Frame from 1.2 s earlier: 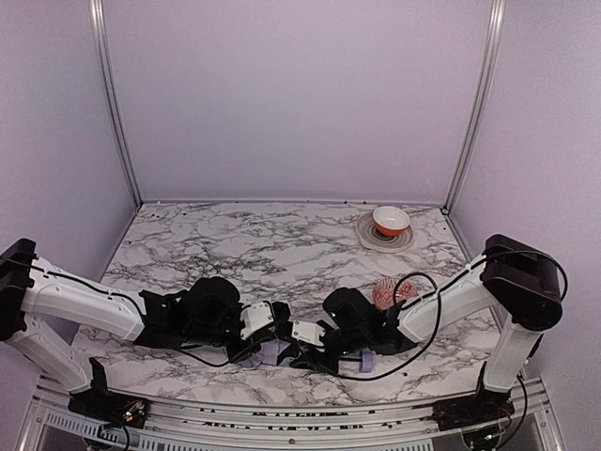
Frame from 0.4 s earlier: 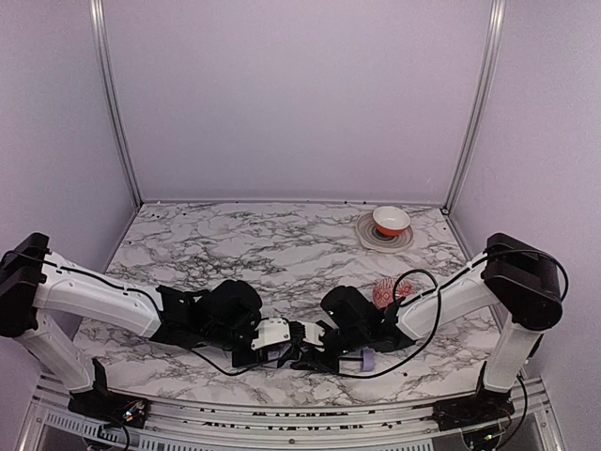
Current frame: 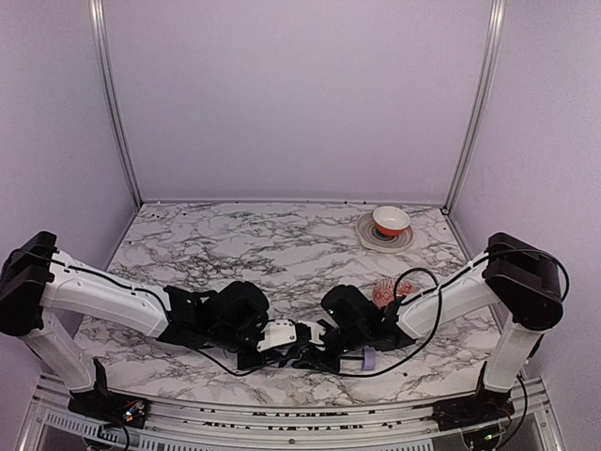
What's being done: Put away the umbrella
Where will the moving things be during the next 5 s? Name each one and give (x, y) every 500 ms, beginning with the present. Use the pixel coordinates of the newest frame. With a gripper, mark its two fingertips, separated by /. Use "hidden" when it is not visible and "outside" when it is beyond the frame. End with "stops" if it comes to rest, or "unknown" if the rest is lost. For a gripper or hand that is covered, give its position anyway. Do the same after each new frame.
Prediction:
lavender folding umbrella: (300, 354) (301, 351) (300, 348) (297, 344) (298, 344) (298, 343) (297, 315) (290, 197) (280, 214) (279, 291) (279, 230)
robot's left gripper: (282, 348)/(283, 360) (278, 361)/(278, 373) (261, 334)/(266, 364) (218, 277)/(247, 294) (196, 265)/(228, 276) (197, 267)/(229, 278) (188, 262)/(221, 273) (161, 256)/(196, 262) (166, 260)/(202, 267) (168, 260)/(204, 268) (170, 261)/(206, 269)
robot's right gripper: (295, 363)/(297, 351) (295, 361)/(297, 349) (297, 355)/(302, 338) (296, 363)/(305, 324) (275, 363)/(282, 324) (274, 350)/(279, 327) (276, 332)/(280, 316) (280, 168)/(291, 156) (268, 173)/(277, 157) (268, 298)/(273, 286) (263, 220)/(275, 213)

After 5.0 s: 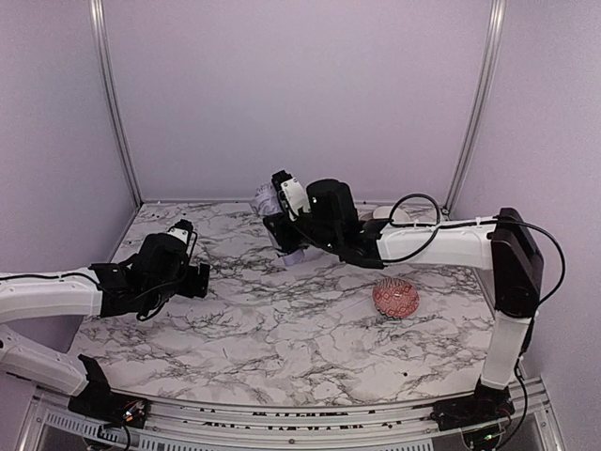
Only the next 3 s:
lavender folding umbrella: (279, 225) (302, 274) (300, 279) (298, 284) stops
robot's left gripper: (171, 261)/(207, 269) (181, 262)/(217, 271) (181, 262)/(217, 272) (181, 262)/(217, 272) (162, 243)/(199, 249) (110, 254)/(144, 247) (100, 268)/(134, 258)
robot's right gripper: (266, 221)/(278, 215) (293, 256)/(307, 258) (292, 283)/(314, 286) (281, 231)/(320, 227) (442, 186)/(474, 197) (461, 233)/(493, 245) (467, 244)/(497, 260)

